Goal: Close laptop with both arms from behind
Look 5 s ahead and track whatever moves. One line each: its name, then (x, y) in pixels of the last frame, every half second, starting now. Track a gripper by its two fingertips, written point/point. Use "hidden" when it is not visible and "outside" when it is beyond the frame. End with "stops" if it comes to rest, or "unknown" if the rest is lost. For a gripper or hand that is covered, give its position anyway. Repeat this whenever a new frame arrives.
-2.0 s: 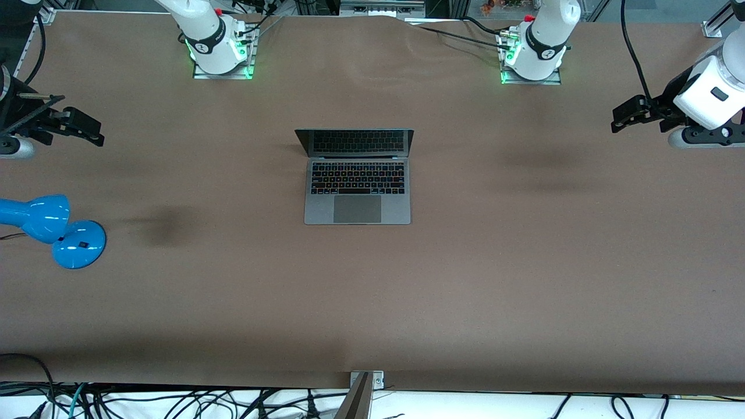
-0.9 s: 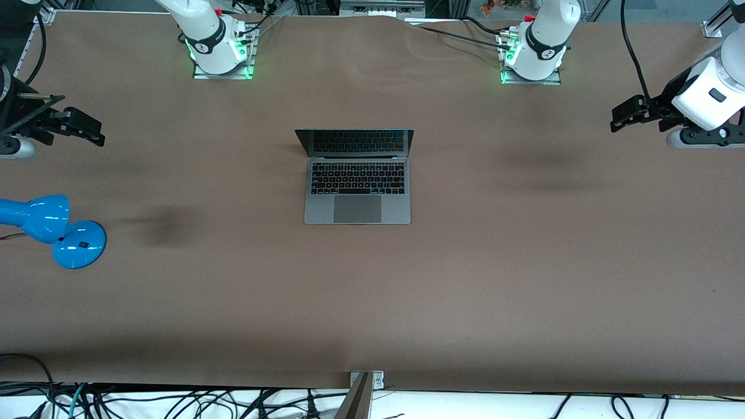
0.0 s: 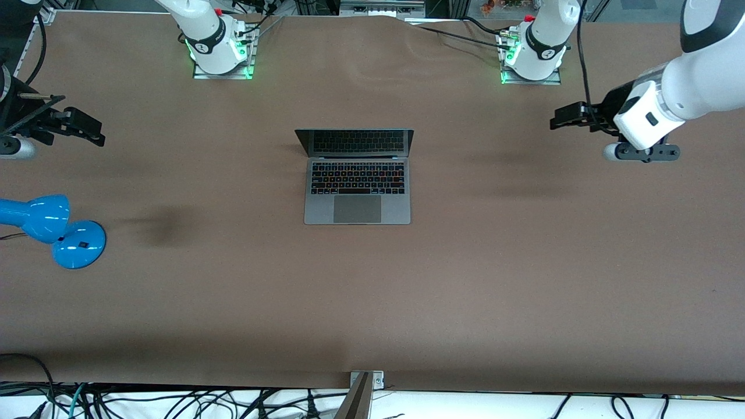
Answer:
robot's left gripper: (553, 122)/(591, 123) (510, 127)/(547, 124) (449, 133)/(484, 129) (401, 125)/(433, 119) (375, 107)/(407, 100) (383, 104)/(391, 102) (396, 109)/(396, 109) (388, 106)/(389, 106) (386, 125)/(386, 125) (386, 135)/(386, 135) (391, 156)/(391, 156)
robot's right gripper: (54, 141)/(101, 142) (54, 141)/(101, 142) (55, 141)/(102, 142) (97, 134)/(139, 130) (182, 131)/(216, 121) (240, 110)/(274, 104) (283, 110)/(289, 108) (302, 119)/(302, 119) (308, 135)/(308, 135) (307, 154)/(308, 154) (307, 171)/(307, 171)

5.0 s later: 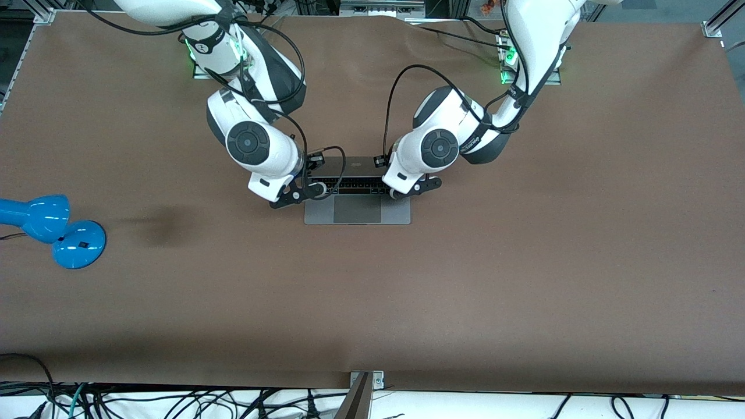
robot's left gripper: (391, 156)/(391, 156) (393, 172)/(394, 172) (397, 182)/(397, 182) (397, 192)/(397, 192) (397, 192)/(397, 192) (398, 197)/(402, 195) (432, 204)/(458, 195) (487, 168)/(524, 162) (555, 139)/(595, 137) (584, 122)/(630, 121) (578, 119)/(624, 118)
robot's right gripper: (307, 171)/(307, 171) (307, 188)/(307, 188) (309, 200)/(310, 200) (313, 210)/(313, 210) (314, 213)/(315, 213) (300, 226)/(314, 221) (242, 230)/(276, 224) (177, 222)/(213, 219) (98, 206)/(141, 207) (46, 154)/(91, 159) (46, 140)/(91, 145)

